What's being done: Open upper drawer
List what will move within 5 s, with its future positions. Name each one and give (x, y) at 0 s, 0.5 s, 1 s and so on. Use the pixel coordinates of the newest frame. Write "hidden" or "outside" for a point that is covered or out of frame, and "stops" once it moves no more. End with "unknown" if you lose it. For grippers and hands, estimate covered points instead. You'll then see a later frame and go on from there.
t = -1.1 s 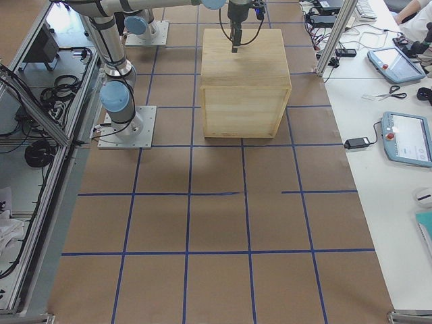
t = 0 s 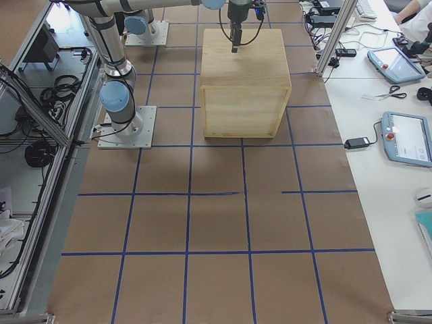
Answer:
wooden upper drawer: hidden hidden hidden hidden hidden (243, 57) (243, 44) (242, 37) (242, 33) (242, 29) (242, 29)

